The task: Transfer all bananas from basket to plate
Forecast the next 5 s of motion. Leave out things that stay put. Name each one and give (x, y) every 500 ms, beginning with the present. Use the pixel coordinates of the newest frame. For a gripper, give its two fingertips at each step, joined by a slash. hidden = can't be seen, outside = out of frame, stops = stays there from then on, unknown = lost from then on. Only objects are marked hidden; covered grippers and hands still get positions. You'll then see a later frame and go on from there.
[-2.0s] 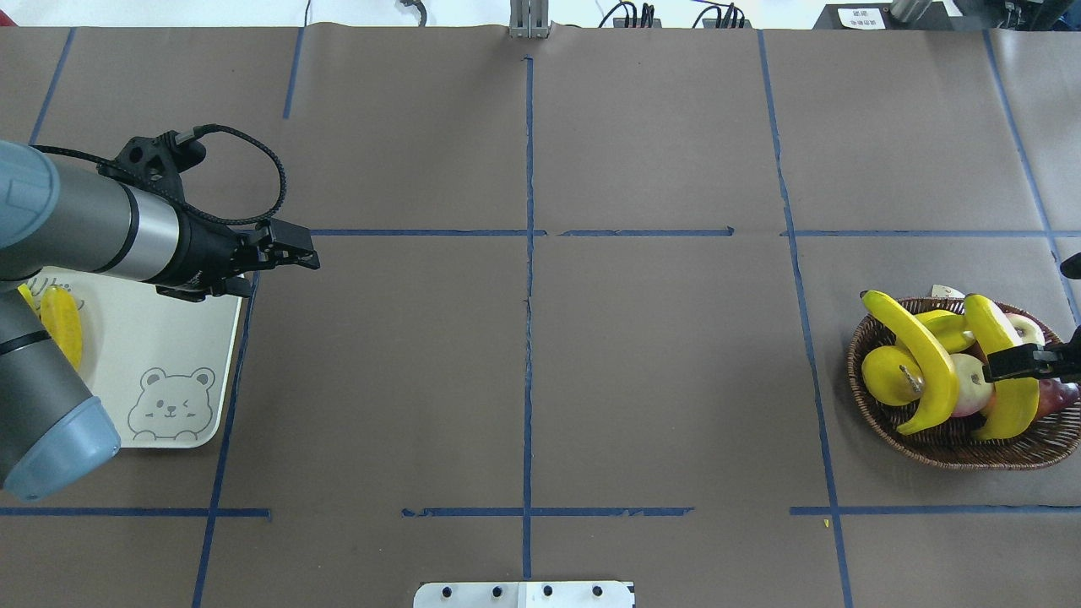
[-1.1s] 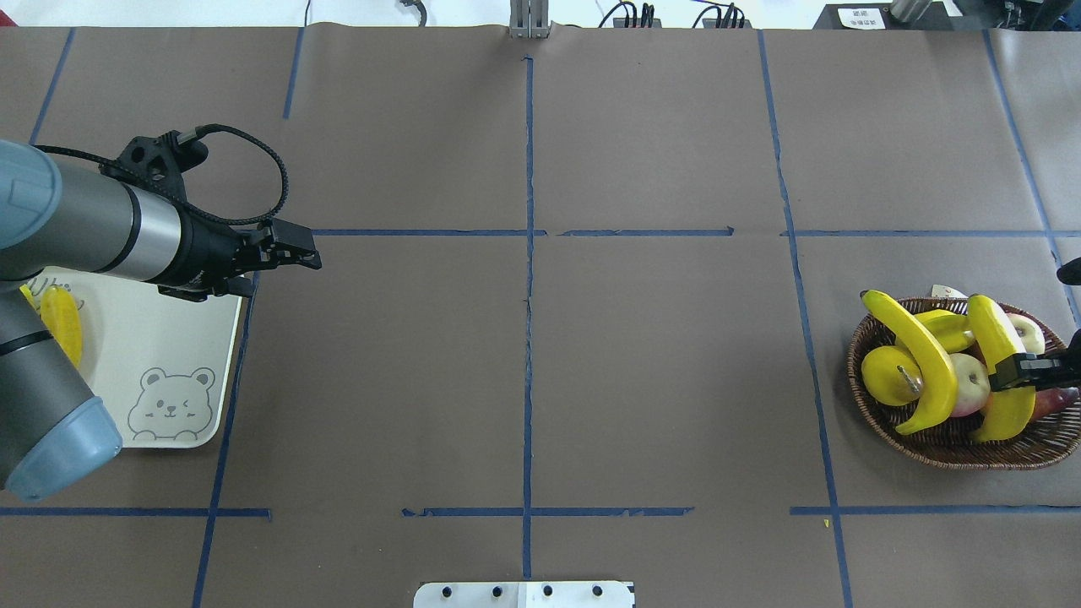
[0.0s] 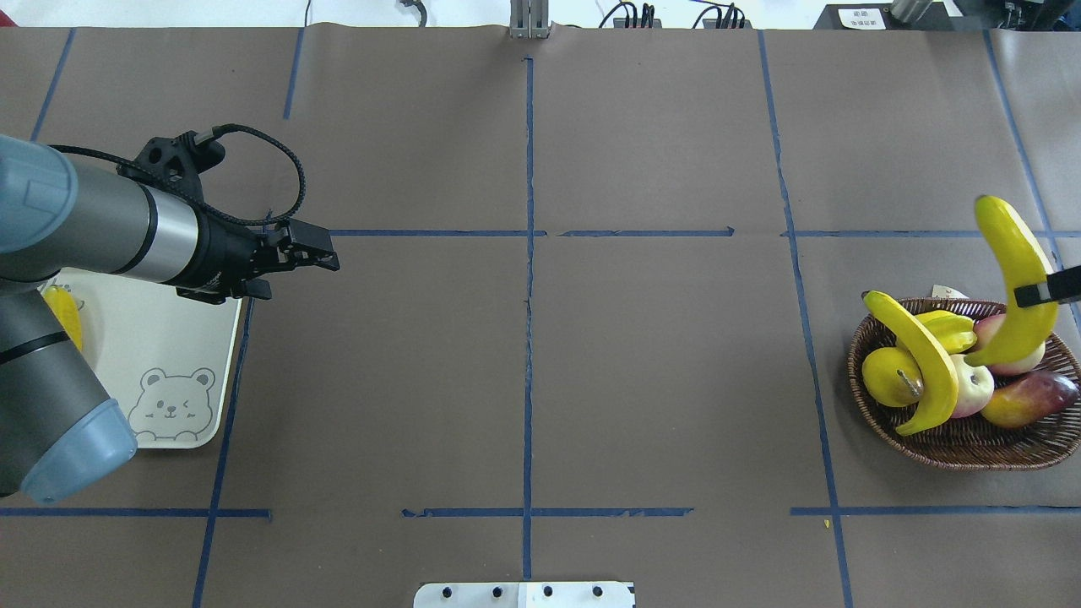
thick yellow banana: (1020, 282) (865, 281) (710, 281) (569, 288) (532, 307) (525, 317) (524, 326) (512, 328) (493, 325) (378, 327) (201, 331)
robot's left gripper: (269, 287)/(332, 261) (320, 278)/(379, 243) (389, 283)/(442, 238) (434, 269)/(483, 220) (468, 274)/(519, 224) (487, 286)/(537, 238) (501, 294)/(547, 252) (520, 284)/(541, 266) (511, 279)/(532, 261) (382, 238)/(401, 219) (181, 271)/(203, 255)
robot's right gripper: (1018, 300)/(1039, 299) (860, 224)/(879, 228) (700, 239)/(722, 242) (561, 304)/(587, 305) (524, 322)/(551, 323) (517, 329)/(544, 330) (514, 332)/(542, 333) (509, 331)/(538, 333) (494, 321)/(562, 331) (515, 300)/(581, 312) (556, 278)/(619, 293)

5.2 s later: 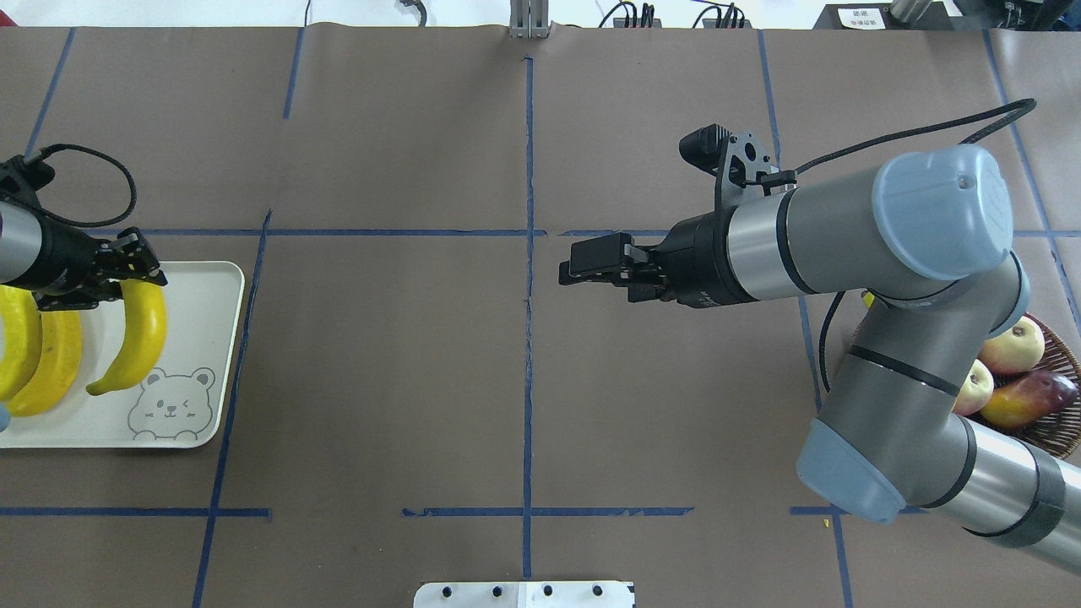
thick yellow banana: (138, 333) (104, 342) (115, 339) stops
robot's left gripper: (139, 291)/(162, 278) (96, 306)/(120, 294) (79, 309)/(131, 284) (106, 288)/(165, 258) (137, 269)/(195, 238) (153, 265)/(210, 233) stops
robot's right gripper: (563, 275)/(626, 291) (567, 275)/(630, 291) (575, 267)/(638, 284) (672, 259)/(731, 276) (827, 329)/(883, 327) (918, 345)/(968, 349) (928, 356)/(980, 362) (917, 362)/(965, 367) (915, 364)/(955, 368) (914, 365)/(951, 368) (918, 365)/(938, 367)

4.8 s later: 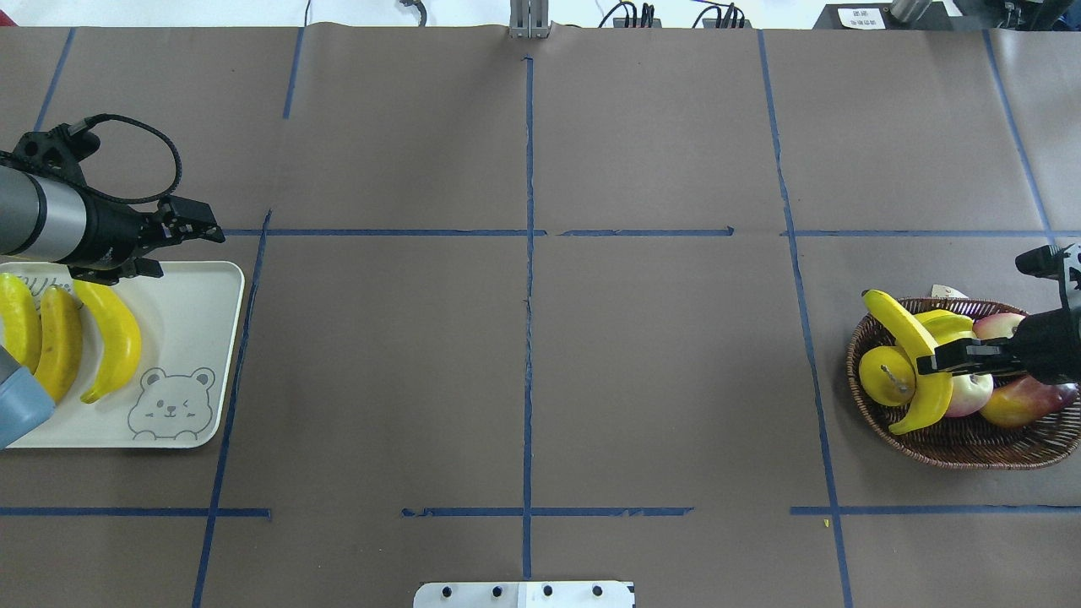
slender yellow banana: (917, 360) (909, 328) (901, 297) (803, 275) (629, 286) (543, 302) (525, 312) (507, 321) (505, 322) (475, 317) (339, 317)
robot's left gripper: (161, 267)/(218, 236) (160, 268)/(217, 237) (165, 268)/(222, 237) (237, 251)/(293, 221) (348, 243)/(402, 202) (422, 270)/(478, 227) (452, 281)/(510, 239) (465, 296)/(519, 257) (494, 285)/(514, 271) (483, 282)/(502, 267) (335, 274)/(355, 264)
robot's right gripper: (917, 366)/(939, 368) (923, 362)/(943, 364) (957, 317)/(975, 321) (808, 266)/(827, 269) (613, 294)/(637, 298) (513, 316)/(541, 319) (501, 317)/(530, 320) (500, 318)/(529, 321) (497, 324)/(529, 327) (485, 320)/(559, 327) (532, 314)/(606, 322)

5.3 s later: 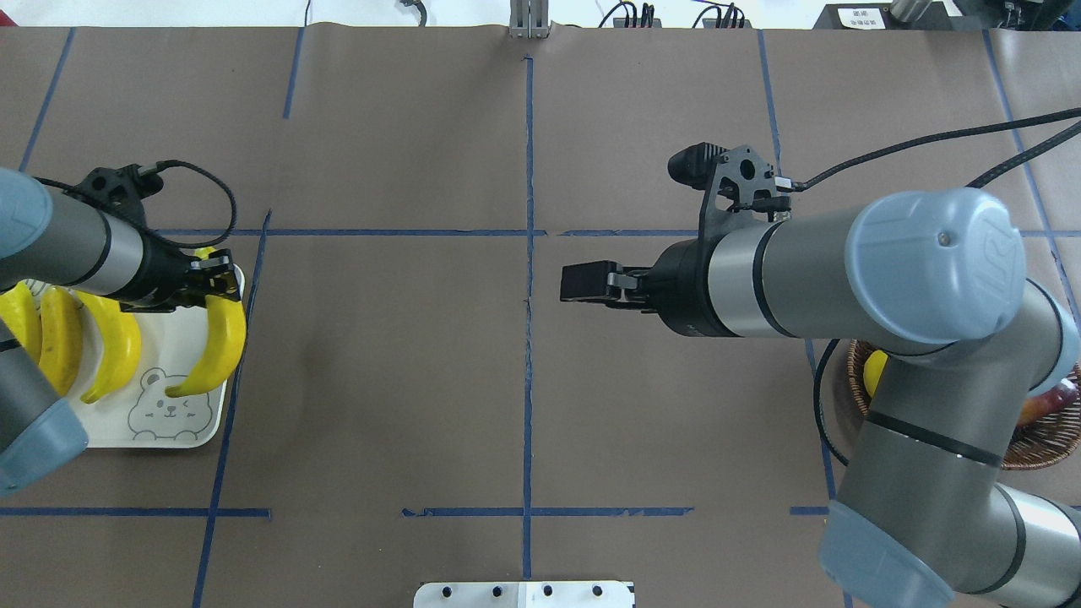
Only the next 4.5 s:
slender yellow banana: (220, 328) (200, 339) (180, 350) stops
robot's left gripper: (220, 299)/(241, 291) (155, 322)/(179, 315) (115, 306)/(177, 288) (27, 245)/(102, 237) outside outside outside stops
robot's right gripper: (565, 291)/(639, 302) (614, 266)/(686, 280) (743, 243)/(816, 245) (965, 196)/(1034, 183) outside outside outside outside stops

